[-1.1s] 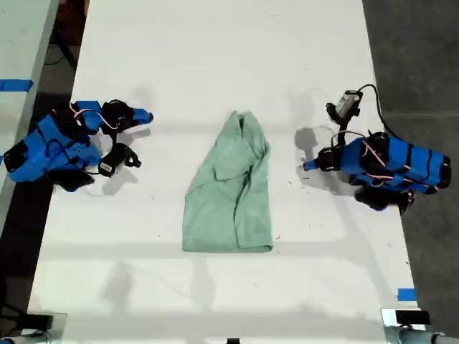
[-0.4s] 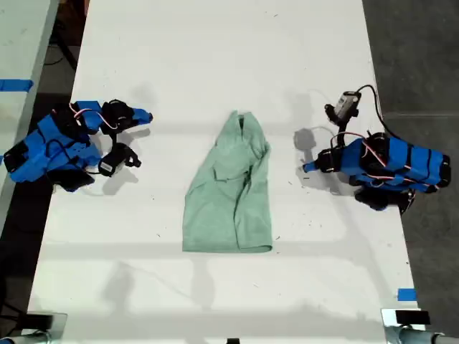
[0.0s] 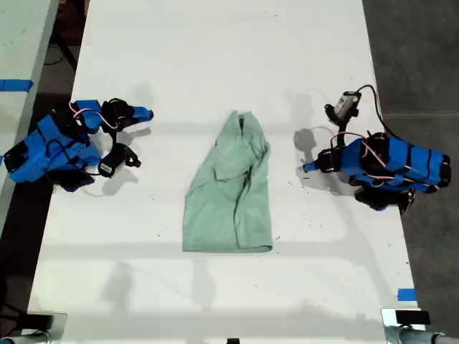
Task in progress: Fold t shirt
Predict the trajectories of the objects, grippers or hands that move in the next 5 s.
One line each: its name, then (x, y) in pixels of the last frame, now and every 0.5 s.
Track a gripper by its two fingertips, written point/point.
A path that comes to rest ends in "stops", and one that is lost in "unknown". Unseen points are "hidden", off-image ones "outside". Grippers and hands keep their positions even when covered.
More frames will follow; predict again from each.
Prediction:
robot's left gripper: (152, 121)/(152, 121) (174, 176)/(176, 175) (184, 211)/(192, 211) (180, 207)/(180, 207) (211, 206)/(211, 206) (237, 199)/(250, 200) (225, 169)/(239, 169) (164, 117)/(164, 117) (159, 126)/(159, 126) stops

